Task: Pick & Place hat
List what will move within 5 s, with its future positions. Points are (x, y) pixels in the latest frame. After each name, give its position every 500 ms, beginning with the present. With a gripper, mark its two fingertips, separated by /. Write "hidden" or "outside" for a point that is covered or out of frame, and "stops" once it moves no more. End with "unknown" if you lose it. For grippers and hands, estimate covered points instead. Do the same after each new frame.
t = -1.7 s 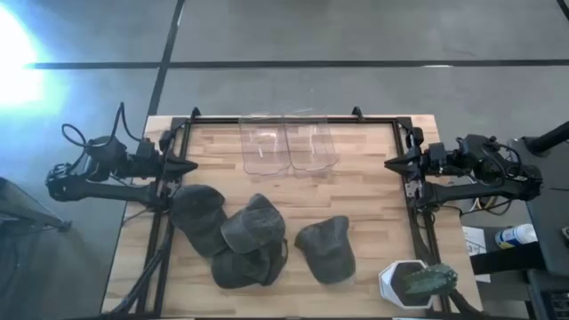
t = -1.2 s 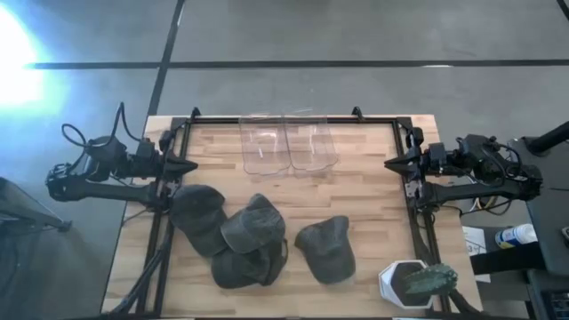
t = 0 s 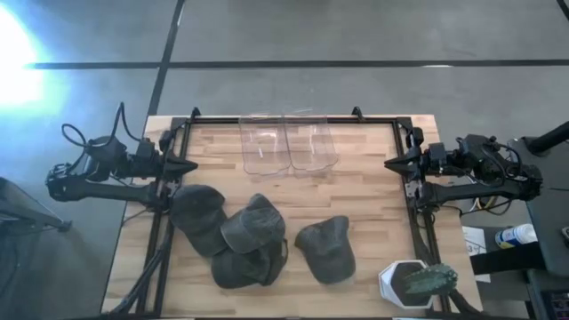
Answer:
robot's right gripper: (384, 165)/(383, 164) (384, 165)/(383, 164) (385, 163)/(384, 163) (384, 163)/(383, 163) (374, 166)/(374, 165) (371, 176)/(371, 176) (363, 188)/(362, 185) (361, 201)/(358, 195) (356, 223)/(354, 216) (351, 241)/(349, 234) (344, 249)/(341, 241)

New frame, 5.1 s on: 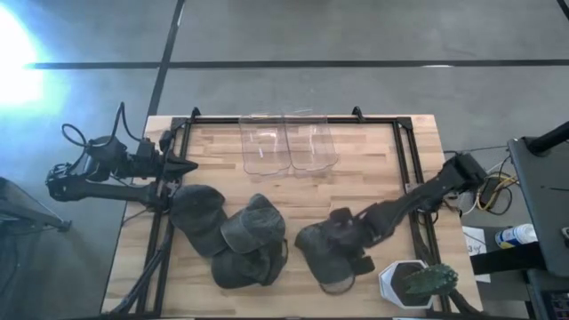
faded gray baseball cap: (326, 248) (326, 248) (326, 248) (326, 247) (324, 241) (322, 236) (321, 231) (319, 217) (305, 203) (304, 185) (306, 166)
faded gray baseball cap: (254, 224) (254, 224) (254, 224) (254, 224) (254, 224) (254, 224) (254, 224) (254, 224) (253, 221) (253, 217) (254, 212)
robot's right gripper: (342, 253)/(338, 245) (341, 278)/(338, 269) (350, 299)/(348, 290) (344, 301)/(342, 292) (333, 266)/(334, 258) (334, 274)/(333, 264) (331, 265)/(329, 253) (325, 243)/(326, 234) (319, 217)/(319, 217) (333, 128)/(333, 128) (319, 134)/(319, 134)

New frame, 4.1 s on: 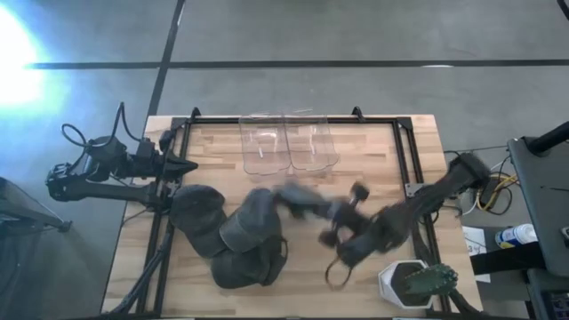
faded gray baseball cap: (302, 200) (304, 181) (306, 163) (308, 148) (308, 150) stops
faded gray baseball cap: (252, 220) (253, 216) (254, 212) (254, 208) (254, 208) (254, 208) (254, 208) (254, 208) (254, 208) (254, 208) (259, 214)
robot's left gripper: (201, 167)/(201, 167) (201, 167)/(201, 167) (198, 161)/(198, 161) (187, 151)/(187, 151) (212, 151)/(212, 151) (237, 158)/(237, 158) (255, 181)/(255, 181) (254, 208)/(254, 208) (235, 219)/(236, 220) (233, 219)/(237, 226) (240, 229)/(243, 236)
robot's right gripper: (322, 198)/(322, 198) (329, 125)/(329, 125) (317, 138)/(317, 138) (313, 151)/(313, 151) (311, 164)/(313, 156) (317, 174)/(318, 162) (323, 197)/(327, 186) (314, 209)/(318, 199) (300, 216)/(305, 207) (283, 228)/(288, 221) (275, 229)/(280, 222)

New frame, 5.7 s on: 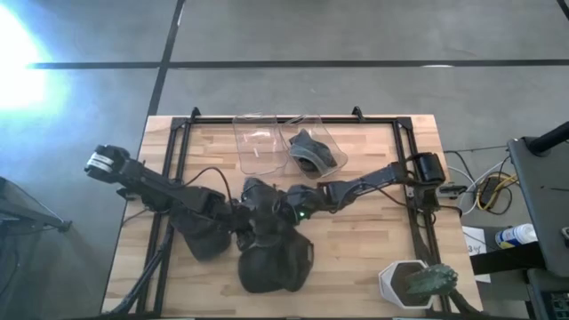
faded gray baseball cap: (264, 211) (273, 187) (289, 149) (303, 134) (311, 140) (314, 139) (313, 136) (318, 147) (318, 153) stops
robot's left gripper: (255, 230)/(258, 236) (258, 227)/(260, 233) (259, 208)/(262, 215) (260, 209)/(263, 216) (260, 209)/(263, 216) (260, 209)/(263, 216) (260, 209)/(263, 216) (260, 209)/(263, 216) (259, 211)/(262, 218) (239, 243)/(239, 251) (236, 275)/(236, 282)
robot's right gripper: (268, 232)/(270, 224) (275, 221)/(275, 221) (288, 144)/(288, 144) (295, 143)/(295, 143) (304, 141)/(304, 141) (312, 133)/(310, 135) (309, 135)/(305, 139) (313, 150)/(309, 155) (306, 167)/(304, 169) (315, 203)/(317, 199) (300, 237)/(303, 232)

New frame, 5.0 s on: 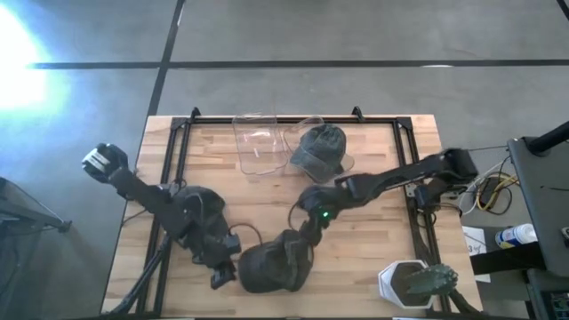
black baseball cap: (276, 262) (276, 262) (285, 265) (275, 263) (258, 217) (236, 147) (248, 145) (257, 146) stops
black baseball cap: (200, 223) (200, 223) (201, 225) (209, 228) (209, 228) (209, 228) (209, 228) (209, 228) (212, 228) (230, 231) (247, 234)
robot's left gripper: (236, 275)/(236, 282) (237, 278)/(240, 285) (248, 273)/(253, 276) (263, 263)/(266, 266) (256, 239)/(256, 240) (230, 159)/(230, 159) (240, 139)/(241, 139) (243, 144)/(249, 143) (220, 171)/(226, 173) (208, 224)/(215, 229) (251, 232)/(258, 234)
robot's right gripper: (300, 237)/(303, 232) (295, 262)/(298, 258) (288, 268)/(291, 264) (278, 267)/(281, 263) (288, 240)/(290, 235) (310, 185)/(314, 181) (313, 185)/(317, 182) (313, 185)/(318, 182) (313, 196)/(317, 193) (303, 212)/(306, 209) (309, 229)/(312, 226)

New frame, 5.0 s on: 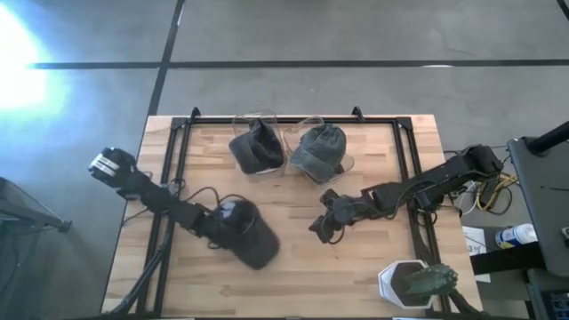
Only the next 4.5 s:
black baseball cap: (247, 234) (257, 229) (267, 224) (274, 221) (270, 225) (266, 223) (265, 225) (272, 233) (275, 241) (277, 249)
robot's left gripper: (251, 232)/(258, 234) (261, 243)/(266, 248) (247, 229)/(254, 233) (247, 227)/(254, 231) (257, 205)/(264, 209) (251, 227)/(258, 232) (258, 289)/(263, 292) (260, 275)/(266, 275) (262, 259)/(267, 260) (266, 262)/(266, 262)
robot's right gripper: (309, 229)/(312, 226) (315, 232)/(318, 230) (310, 234)/(313, 231) (294, 239)/(297, 235) (270, 263)/(270, 257) (268, 238)/(269, 231) (271, 223)/(273, 218) (278, 242)/(280, 237) (276, 257)/(278, 252) (282, 260)/(282, 255)

